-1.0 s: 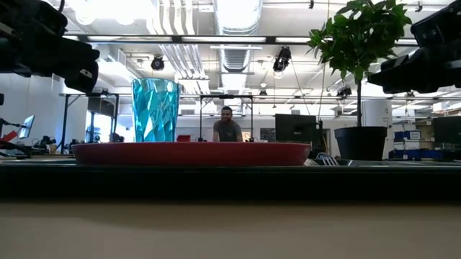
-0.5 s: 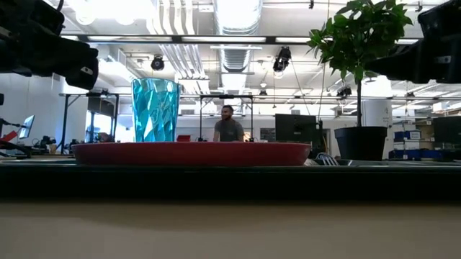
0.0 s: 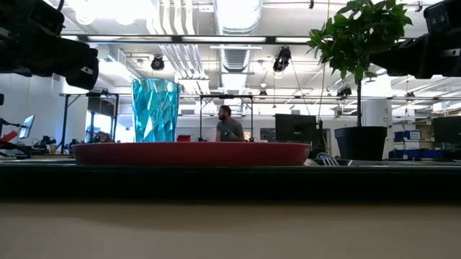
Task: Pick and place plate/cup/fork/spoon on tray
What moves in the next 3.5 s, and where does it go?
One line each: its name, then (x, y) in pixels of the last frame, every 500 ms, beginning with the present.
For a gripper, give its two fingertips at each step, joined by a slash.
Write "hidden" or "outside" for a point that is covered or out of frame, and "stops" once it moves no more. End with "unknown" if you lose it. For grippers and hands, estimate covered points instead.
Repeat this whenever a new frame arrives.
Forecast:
robot's left gripper: (93, 57)/(88, 54) (95, 50)/(89, 46) stops

